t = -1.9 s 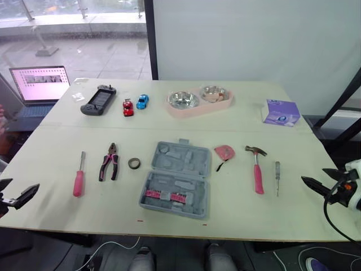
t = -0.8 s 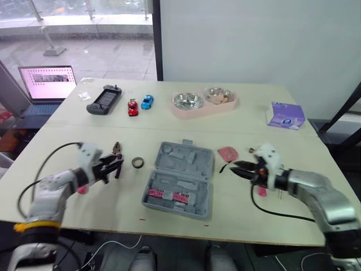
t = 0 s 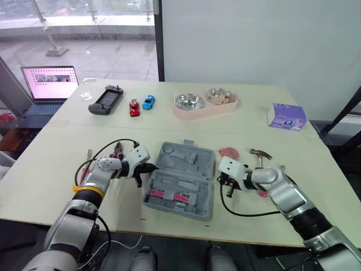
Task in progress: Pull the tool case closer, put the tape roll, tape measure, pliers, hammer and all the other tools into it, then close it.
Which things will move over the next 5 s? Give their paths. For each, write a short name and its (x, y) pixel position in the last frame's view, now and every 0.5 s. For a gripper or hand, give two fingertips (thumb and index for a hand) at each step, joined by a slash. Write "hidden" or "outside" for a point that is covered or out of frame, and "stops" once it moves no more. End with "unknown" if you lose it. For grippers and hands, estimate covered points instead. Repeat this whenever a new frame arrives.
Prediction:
grey tool case: (179, 181) (180, 181) (179, 187) (178, 200) (179, 208) (181, 214) (181, 215) (180, 215) stops
left gripper: (157, 167)/(159, 168) (158, 168)/(159, 169) (156, 174)/(158, 176) (152, 189)/(153, 191) (152, 197)/(154, 198) (154, 202)/(155, 203) (152, 203)/(154, 205) (131, 207)/(133, 209) (53, 204)/(65, 206) (21, 202)/(39, 204) (20, 200)/(42, 203)
right gripper: (218, 178)/(217, 180) (212, 179)/(211, 180) (208, 183)/(207, 185) (207, 195)/(206, 196) (209, 202)/(208, 203) (213, 208)/(211, 209) (215, 209)/(213, 211) (247, 200)/(245, 203) (294, 182)/(281, 190) (313, 175)/(295, 184) (313, 175)/(294, 183)
human hand: outside outside outside outside outside (34, 147)/(38, 141) (21, 139)/(21, 132) (12, 135)/(11, 128) (20, 132)/(17, 125) (23, 131)/(20, 125) (23, 132)/(22, 127)

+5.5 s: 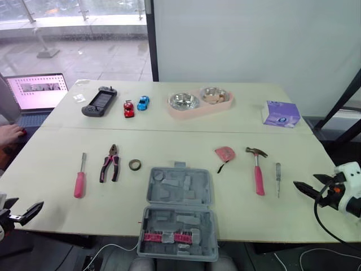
black tape roll: (135, 165) (133, 165) (125, 167) (129, 165) (125, 164) (129, 168) (137, 161) (144, 159) (150, 170) (153, 174) (153, 175)
pink tape measure: (225, 154) (223, 153) (215, 151) (219, 152) stops
left gripper: (19, 198)/(45, 202) (53, 179)/(74, 187) (108, 158)/(121, 172) (117, 159)/(120, 177) (127, 165)/(128, 184) (129, 168)/(131, 175) (136, 161)/(138, 165) (143, 159)/(145, 164) (149, 170)/(151, 175) (153, 170)/(153, 181) (154, 165)/(152, 177)
right gripper: (312, 174)/(293, 182) (299, 167)/(280, 175) (249, 157)/(237, 174) (196, 164)/(191, 189) (189, 162)/(184, 186) (191, 161)/(184, 184) stops
human hand: (24, 133)/(23, 128) (29, 133)/(28, 128) (20, 137)/(22, 133) (26, 133)/(30, 128) (29, 131)/(33, 126) (29, 131)/(33, 126) (29, 131)/(33, 126) (29, 130)/(33, 125) outside outside (29, 131)/(33, 126)

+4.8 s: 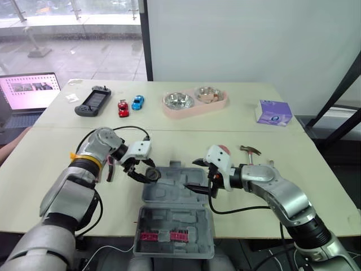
left gripper: (155, 167)/(151, 182) (153, 164)/(152, 170) (156, 168)/(156, 176) (159, 171)/(158, 180) (153, 164)/(154, 171) (133, 165)/(135, 171) (138, 168)/(139, 174) (150, 171)/(150, 177) (150, 168)/(152, 173) (157, 171)/(158, 176) (147, 163)/(149, 168)
right gripper: (192, 163)/(183, 185) (192, 163)/(184, 185) (193, 163)/(184, 185) (195, 162)/(186, 184) (197, 159)/(188, 181) (214, 154)/(202, 173) (217, 154)/(205, 174) (216, 157)/(204, 176) (215, 156)/(203, 175) (214, 156)/(203, 175) (220, 153)/(207, 171)
human hand: (29, 132)/(32, 126) (30, 129)/(33, 124) (30, 130)/(33, 125) (30, 132)/(33, 127) (14, 128)/(13, 123) outside outside outside outside outside outside

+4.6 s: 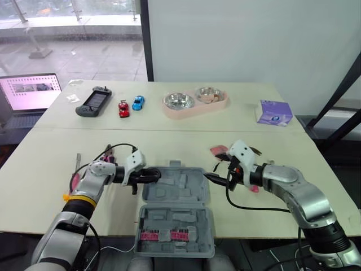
pink tape measure: (221, 152) (221, 152) (219, 151) (213, 150) (213, 150) (213, 150) (213, 150) (213, 151) (213, 150) (213, 154) (214, 163)
left gripper: (159, 172)/(159, 178) (144, 161)/(146, 166) (25, 184)/(42, 194) (0, 198)/(16, 208) (37, 185)/(58, 195) (84, 178)/(102, 194) (125, 175)/(138, 196) (130, 174)/(143, 197) (130, 173)/(144, 197) (132, 174)/(146, 197) (135, 175)/(148, 199)
right gripper: (214, 156)/(203, 174) (221, 152)/(208, 170) (297, 170)/(279, 182) (323, 179)/(304, 189) (300, 170)/(282, 181) (259, 163)/(243, 172) (221, 158)/(208, 165) (214, 158)/(205, 162) (216, 159)/(212, 162) (216, 163)/(213, 165) (216, 171)/(213, 172)

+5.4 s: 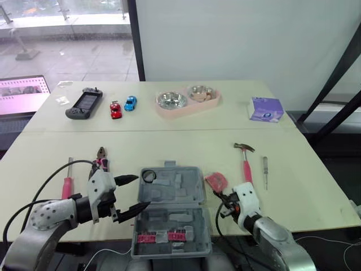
pink tape measure: (217, 182) (226, 208) (228, 215) (229, 215) (230, 215) (230, 216) (229, 216) (222, 201) (205, 177) (193, 177) (191, 180)
left gripper: (139, 177)/(151, 202) (144, 178)/(156, 203) (146, 178)/(157, 204) (143, 183)/(152, 212) (144, 190)/(149, 224) (146, 195)/(149, 234) (144, 195)/(148, 234) (141, 190)/(146, 226) (139, 184)/(144, 218) stops
right gripper: (218, 192)/(215, 193) (229, 221)/(226, 222) (230, 228)/(227, 229) (241, 227)/(231, 239) (238, 215)/(238, 237) (223, 201)/(242, 227) (219, 205)/(237, 228) (214, 192)/(226, 213) (200, 168)/(207, 187) (192, 170)/(194, 187) (192, 173)/(193, 190)

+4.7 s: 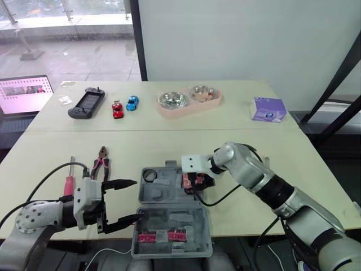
pink tape measure: (192, 180) (191, 180) (191, 180) (190, 178) (190, 178) (190, 178) (190, 178) (190, 178) (186, 177) (183, 177) (187, 177)
left gripper: (138, 182)/(144, 214) (137, 185)/(144, 216) (139, 186)/(146, 218) (139, 188)/(146, 219) (139, 188)/(146, 219) (139, 188)/(146, 220) (138, 187)/(145, 219) (91, 192)/(105, 213) (29, 203)/(49, 217) (15, 209)/(36, 221) (41, 191)/(64, 192)
right gripper: (192, 173)/(193, 190) (191, 173)/(192, 190) (192, 170)/(192, 191) (197, 170)/(196, 188) (194, 173)/(192, 184) (193, 173)/(192, 182) (193, 174)/(191, 183) (231, 169)/(223, 183) (281, 185)/(269, 201) (294, 194)/(282, 210) (249, 170)/(240, 190)
human hand: outside outside outside outside outside outside outside outside (5, 143)/(8, 138) (4, 145)/(7, 140) (15, 137)/(18, 132)

